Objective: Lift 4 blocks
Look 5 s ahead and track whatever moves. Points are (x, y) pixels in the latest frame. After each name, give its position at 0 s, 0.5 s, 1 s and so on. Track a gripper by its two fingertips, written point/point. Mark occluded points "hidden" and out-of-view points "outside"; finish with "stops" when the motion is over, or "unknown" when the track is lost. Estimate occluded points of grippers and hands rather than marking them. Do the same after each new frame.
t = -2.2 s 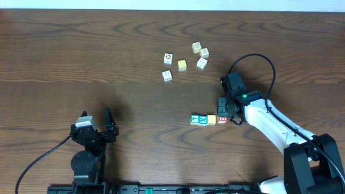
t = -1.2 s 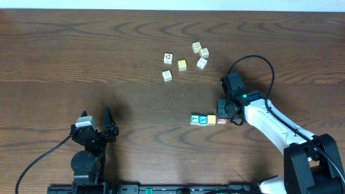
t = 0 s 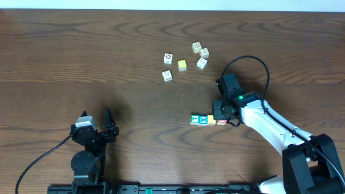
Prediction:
robot's right gripper: (222, 112)/(222, 112) (222, 112)/(222, 112) (225, 111)/(225, 111) (234, 115)/(234, 115) (228, 118)/(228, 118) (227, 118)/(227, 118) (225, 118)/(225, 118) (228, 121)/(228, 121) (228, 131)/(228, 131) (207, 131)/(207, 131) (204, 127)/(204, 127)

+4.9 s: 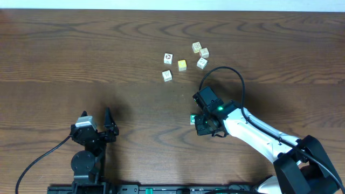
robot's left gripper: (87, 112)/(108, 108) (87, 112)/(108, 108) (87, 112)/(108, 109) (87, 112)/(108, 108) (87, 112)/(108, 108) (87, 112)/(108, 108) (87, 112)/(108, 108) (87, 112)/(108, 108) (94, 107)/(115, 108) (77, 132)/(102, 131) (87, 128)/(95, 128)
robot's right gripper: (204, 127)/(204, 127) (206, 129)/(206, 129) (207, 128)/(207, 128) (206, 127)/(206, 127) (206, 126)/(206, 126) (212, 136)/(212, 136) (230, 128)/(230, 128) (276, 97)/(276, 97) (298, 109)/(298, 109) (297, 111)/(297, 111) (296, 115)/(296, 115)

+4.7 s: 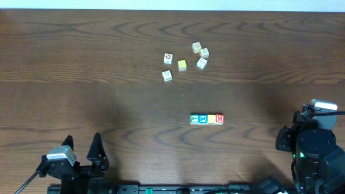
robot's left gripper: (73, 135)/(98, 133) (96, 109)/(99, 108) (98, 100)/(99, 100) (97, 97)/(98, 97) (109, 102)/(110, 102) (95, 100)/(97, 100) (94, 101)/(96, 101) (97, 100)/(99, 100) (98, 100)/(100, 100) (103, 97)/(104, 97) (107, 96)/(108, 96)
robot's right gripper: (296, 113)/(296, 113) (291, 113)/(291, 113) (284, 99)/(284, 99) (270, 71)/(270, 71) (271, 86)/(271, 86) (288, 103)/(288, 103) (330, 118)/(330, 118) (278, 100)/(278, 100) (263, 113)/(263, 113) (253, 105)/(253, 105) (247, 105)/(247, 105)

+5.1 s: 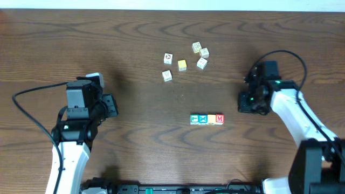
green letter block: (194, 120) (194, 120) (194, 120) (193, 120) (188, 120) (182, 120) (179, 121) stops
blue X block: (203, 120) (203, 120) (203, 120) (202, 120) (197, 120) (191, 121) (187, 121) stops
yellow block: (211, 120) (211, 120) (211, 120) (210, 120) (205, 121) (199, 121) (196, 121) stops
red M block: (219, 120) (219, 120) (219, 120) (218, 120) (213, 120) (207, 121) (204, 121) stops
robot's left gripper: (109, 96)/(110, 96) (112, 97)/(113, 97) (112, 97)/(113, 97) (112, 97)/(113, 97) (112, 97)/(113, 97) (112, 98)/(113, 98) (119, 108)/(120, 108) (146, 113)/(147, 113) (164, 119)/(165, 119) (171, 120)/(172, 120) (170, 120)/(171, 120)
robot's right gripper: (243, 107)/(243, 107) (235, 110)/(235, 110) (228, 120)/(228, 120) (224, 120)/(224, 120) (220, 121)/(220, 121) (213, 122)/(213, 122) (209, 121)/(209, 121) (209, 121)/(209, 121) (209, 121)/(209, 121) (209, 120)/(209, 120) (212, 122)/(212, 122)

